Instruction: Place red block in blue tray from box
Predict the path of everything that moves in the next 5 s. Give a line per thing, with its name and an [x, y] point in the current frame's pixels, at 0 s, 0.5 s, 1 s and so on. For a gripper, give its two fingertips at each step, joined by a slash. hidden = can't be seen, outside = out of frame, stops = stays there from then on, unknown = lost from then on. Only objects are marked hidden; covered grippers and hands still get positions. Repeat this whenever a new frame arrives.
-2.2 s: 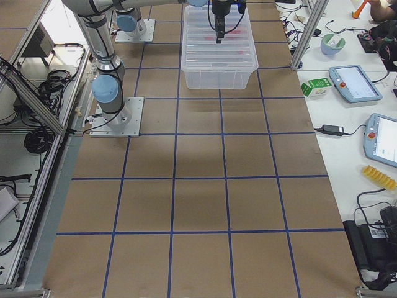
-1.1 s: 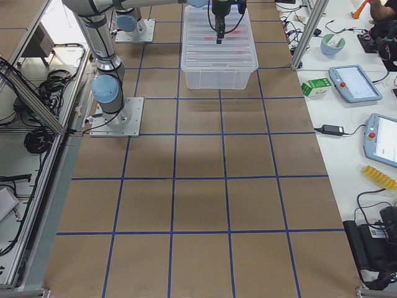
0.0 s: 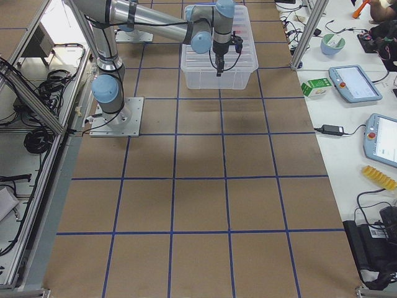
clear plastic box lid: [218, 37] [219, 43] [220, 50] [220, 54] [220, 56] stops
robot's left gripper: outside outside outside outside outside outside outside outside [212, 8]/[214, 15] [210, 17]/[213, 24] [209, 20]/[212, 28]
robot's right gripper: [218, 63]/[219, 75] [219, 71]/[220, 83] [221, 84]/[221, 97] [222, 91]/[221, 104] [221, 94]/[220, 108] [222, 94]/[221, 107] [226, 69]/[227, 83] [223, 32]/[225, 44] [220, 26]/[221, 38] stops

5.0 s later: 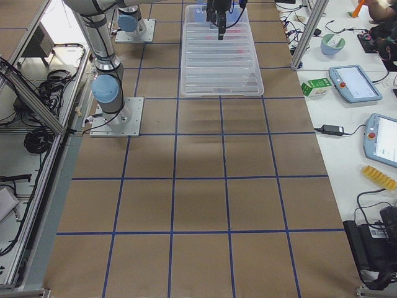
red block: [212, 26] [212, 26] [212, 26] hidden hidden hidden hidden hidden hidden hidden [216, 1]
robot's left gripper: [209, 20]/[212, 27] [207, 23]/[209, 30] [206, 27]/[208, 34] [208, 30]/[208, 37] [209, 32]/[206, 38] [208, 35]/[207, 39] [210, 34]/[210, 37] [213, 24]/[213, 26] [215, 2]/[215, 4] outside outside/[216, 2]
robot's right gripper: [220, 27]/[221, 39] [220, 27]/[221, 39] [220, 27]/[221, 39] [220, 26]/[221, 38] [219, 26]/[221, 38] [219, 26]/[220, 38] [219, 26]/[220, 38] [221, 28]/[222, 40] [225, 46]/[226, 60] [228, 79]/[230, 94] [221, 95]/[224, 109]

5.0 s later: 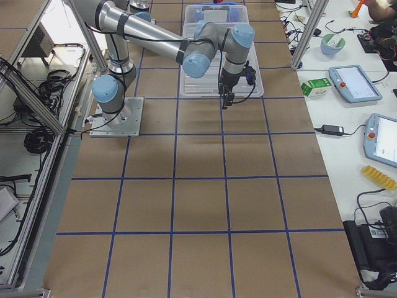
clear plastic box lid: [220, 59] [220, 59] [219, 53] [219, 47] [219, 43] [219, 39] stops
robot's left gripper: outside/[216, 1] [215, 7]/[215, 9] outside/[216, 1] outside outside outside stops
robot's right gripper: [221, 94]/[224, 109] [218, 98]/[221, 112] [217, 97]/[220, 111] [218, 86]/[222, 99] [218, 74]/[222, 88] [219, 70]/[223, 83] [226, 61]/[229, 74] [226, 32]/[230, 45] [225, 28]/[229, 40] stops

